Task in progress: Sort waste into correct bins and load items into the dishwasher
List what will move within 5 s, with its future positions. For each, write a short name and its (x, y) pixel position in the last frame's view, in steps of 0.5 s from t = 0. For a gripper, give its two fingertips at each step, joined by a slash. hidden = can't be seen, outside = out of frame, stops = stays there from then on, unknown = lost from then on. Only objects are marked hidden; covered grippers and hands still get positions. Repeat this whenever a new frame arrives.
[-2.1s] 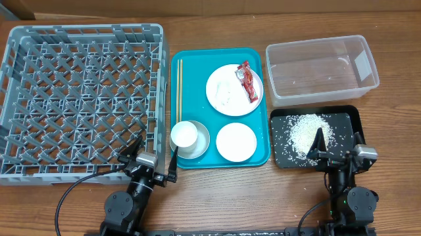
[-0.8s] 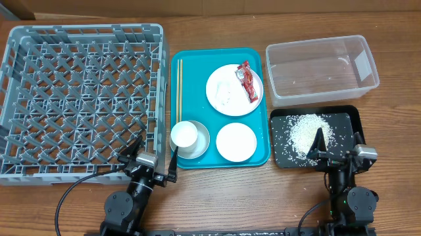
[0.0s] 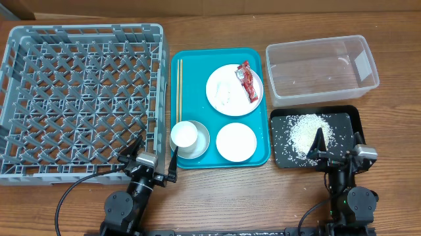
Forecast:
white cup: (184, 135) (184, 135) (184, 135) (184, 135) (184, 135) (185, 137) (185, 139) (203, 121) (224, 101) (228, 90) (210, 91)
robot's left gripper: (142, 137)/(176, 147) (149, 131)/(183, 147) (137, 123)/(175, 140) (156, 105)/(191, 112) (153, 103)/(189, 108) (99, 127)/(145, 127) (97, 129)/(143, 129) (101, 130)/(147, 131) (109, 129)/(153, 128) (180, 102)/(200, 99) (174, 99)/(173, 97)
robot's right gripper: (320, 128)/(356, 132) (301, 132)/(337, 124) (301, 129)/(336, 118) (283, 85)/(308, 88) (236, 105)/(258, 102) (211, 122)/(227, 118) (191, 143)/(201, 140) (202, 139)/(203, 138) (229, 94)/(229, 94) (253, 94)/(253, 94) (226, 85)/(226, 85)

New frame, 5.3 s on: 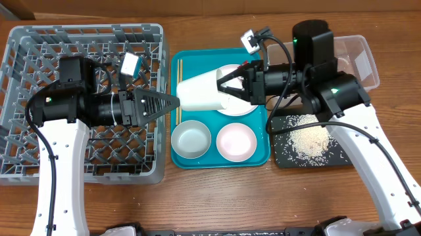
white cup: (201, 92) (196, 95) (190, 99) (163, 117) (122, 145) (112, 162) (132, 152) (140, 159) stops
crumpled white napkin: hidden hidden (223, 92) (223, 92) (223, 92) (223, 92) (223, 92) (223, 92) (223, 91) (223, 89) (230, 83)
robot's left gripper: (180, 100)/(178, 100) (191, 105)/(188, 107) (191, 104)/(189, 106) (171, 104)/(175, 104) (102, 158)/(123, 146) (102, 170)/(121, 158) (118, 157)/(139, 149) (117, 162)/(149, 148) (97, 118)/(136, 105) (65, 143)/(114, 132) (69, 158)/(117, 148)
robot's right gripper: (213, 86)/(213, 86) (196, 95)/(196, 95) (196, 98)/(201, 90) (230, 90)/(241, 88) (238, 112)/(255, 110) (238, 113)/(256, 110) (237, 113)/(256, 110) (237, 113)/(256, 110) (238, 100)/(259, 98) (215, 92)/(235, 89) (231, 100)/(231, 100)

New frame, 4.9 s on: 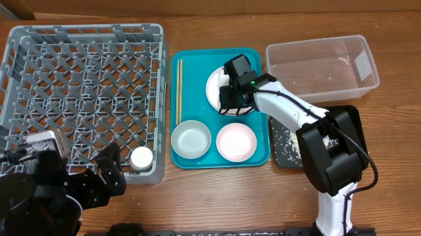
crumpled white napkin: (224, 88) (263, 77) (296, 82) (298, 80) (298, 80) (298, 80) hidden (298, 80) stops
red wrapper: hidden (247, 81) (247, 81) (247, 81) hidden hidden (280, 80) stops
robot's right gripper: (226, 99)/(227, 99) (282, 60)/(282, 60) (277, 73)/(293, 75) (232, 75)/(250, 70) (248, 89)/(250, 89) (262, 62)/(263, 61) (281, 75)/(295, 76) (252, 108)/(268, 106) (214, 145)/(224, 140) (217, 147)/(226, 143) (214, 147)/(224, 145)

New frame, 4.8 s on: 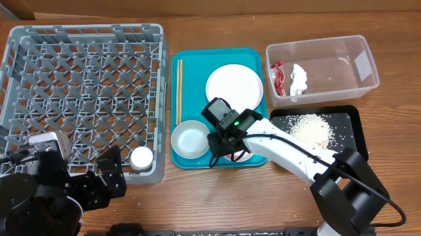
robot's left gripper: (69, 159)/(118, 149) (69, 159)/(118, 149) (69, 159)/(118, 149) (69, 159)/(118, 149) (69, 159)/(118, 149) (69, 159)/(118, 149) (69, 159)/(118, 149) (69, 159)/(118, 149) (69, 159)/(118, 149) (87, 151)/(130, 141) (112, 131)/(146, 118)
robot's right gripper: (216, 148)/(224, 145) (219, 143)/(229, 141) (215, 131)/(229, 126) (220, 124)/(255, 113) (296, 94)/(342, 82) (342, 119)/(388, 121) (324, 126)/(364, 128) (320, 130)/(358, 131) stops

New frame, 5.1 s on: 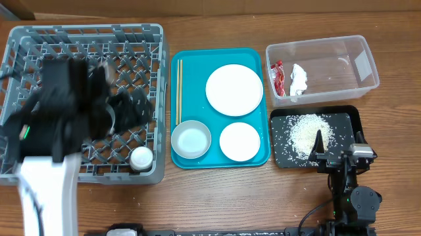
wooden chopstick: (181, 91) (181, 91) (181, 91) (181, 91) (182, 91) (185, 90) (188, 90) (191, 90) hidden (149, 97) (148, 98)
robot's left gripper: (124, 119)/(153, 107) (175, 109)/(199, 107) (176, 97)/(195, 97) (180, 98)/(193, 98) (180, 99)/(190, 99) (178, 99)/(193, 99) (184, 99)/(198, 98) (191, 102)/(191, 102) (172, 79)/(173, 79) (147, 97)/(148, 97) (162, 91)/(183, 94)

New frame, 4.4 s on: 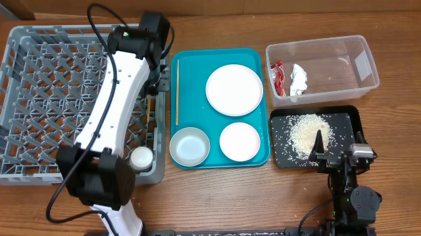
wooden chopstick: (178, 92) (178, 92) (178, 92) (178, 92) (178, 92) (178, 92) (178, 92) (178, 92) (182, 92) (182, 89) (162, 95)
robot's left gripper: (149, 92)/(149, 92) (150, 93)/(173, 96) (175, 95)/(188, 97) (183, 102)/(188, 102) (178, 98)/(194, 99) (177, 100)/(191, 100) (182, 106)/(191, 107) (173, 96)/(187, 97) (179, 101)/(189, 102) (184, 101)/(184, 101) (150, 81)/(150, 81)

